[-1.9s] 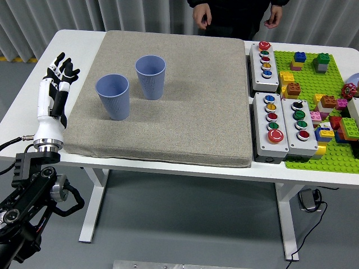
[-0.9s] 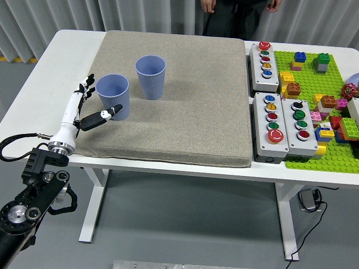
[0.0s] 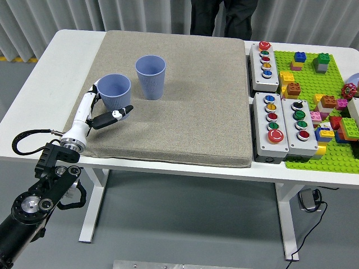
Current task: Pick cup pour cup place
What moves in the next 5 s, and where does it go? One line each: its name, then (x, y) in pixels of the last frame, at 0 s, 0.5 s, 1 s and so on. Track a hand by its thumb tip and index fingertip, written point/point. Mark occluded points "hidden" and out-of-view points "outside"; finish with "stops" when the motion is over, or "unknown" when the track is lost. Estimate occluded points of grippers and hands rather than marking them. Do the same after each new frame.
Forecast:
blue ribbed cup: (115, 96) (116, 95) (116, 95) (115, 95) (116, 97) (116, 95) (110, 81) (108, 61) (115, 52) (116, 48) (120, 45)
white and black robot hand: (132, 106)/(105, 79) (134, 104)/(108, 78) (135, 102)/(108, 74) (133, 99)/(105, 71) (132, 98)/(107, 77) (133, 97)/(109, 80) (127, 86)/(104, 66) (124, 72)/(106, 45) (129, 67)/(116, 35) (130, 65)/(120, 31) (132, 63)/(126, 27)

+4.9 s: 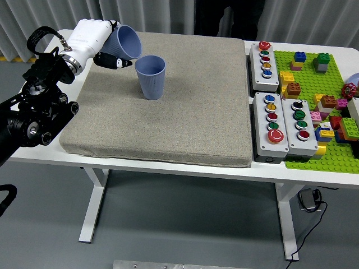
blue ribbed cup: (119, 44) (123, 45) (124, 47) (123, 48) (127, 45) (130, 44) (131, 47) (127, 27) (119, 32) (112, 45) (110, 62)
white and black robot hand: (132, 63)/(125, 27) (132, 66)/(130, 30) (131, 67)/(132, 31) (129, 66)/(133, 31) (131, 63)/(137, 29) (132, 61)/(141, 28) (132, 64)/(141, 30) (135, 47)/(132, 8) (133, 46)/(116, 14) (130, 53)/(105, 30) (128, 68)/(102, 48)
human hand on the right: outside outside outside outside outside outside outside outside outside (259, 5)/(261, 8) (266, 10)/(270, 15)

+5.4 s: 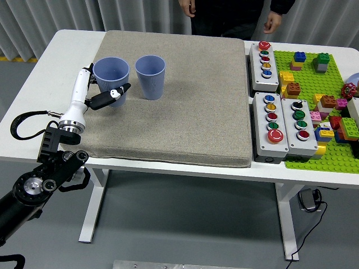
blue ribbed cup: (112, 81) (113, 91) (118, 97) (124, 98) (125, 100) (126, 100) (126, 100) stops
white and black robot hand: (130, 85)/(104, 67) (131, 93)/(105, 77) (136, 100)/(110, 83) (141, 101)/(116, 83) (142, 103)/(118, 84) (142, 104)/(119, 84) (142, 104)/(118, 84) (141, 105)/(115, 83) (138, 107)/(110, 78) (135, 114)/(107, 85) (123, 119)/(95, 89)
human hand on the left: (194, 12)/(193, 16) (202, 19)/(203, 24) (201, 30)/(200, 32) (196, 39)/(192, 37) stops
human hand on the right: (265, 27)/(265, 32) (264, 29)/(263, 33) (256, 27)/(254, 30) (252, 31)/(250, 35) (253, 31)/(252, 35) (251, 30)/(249, 34) stops

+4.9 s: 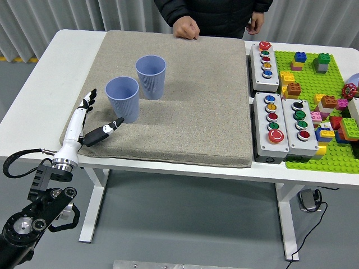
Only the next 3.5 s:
white and black robot hand: (123, 119)/(95, 89) (123, 120)/(95, 89) (103, 105)/(76, 80) (75, 82)/(59, 73) (66, 77)/(62, 80) (68, 77)/(64, 80) (69, 75)/(65, 78) (70, 71)/(66, 75)
human hand on the left: (197, 39)/(193, 37) (196, 39)/(192, 37) (186, 44)/(180, 45) (168, 53)/(160, 54) (184, 47)/(180, 44) (207, 35)/(203, 35) stops
human hand on the right: (250, 29)/(248, 32) (250, 26)/(249, 30) (256, 23)/(256, 27) (255, 24)/(255, 26) (245, 25)/(247, 26) (246, 27)/(250, 26) (248, 29)/(252, 28) (250, 30)/(254, 29)

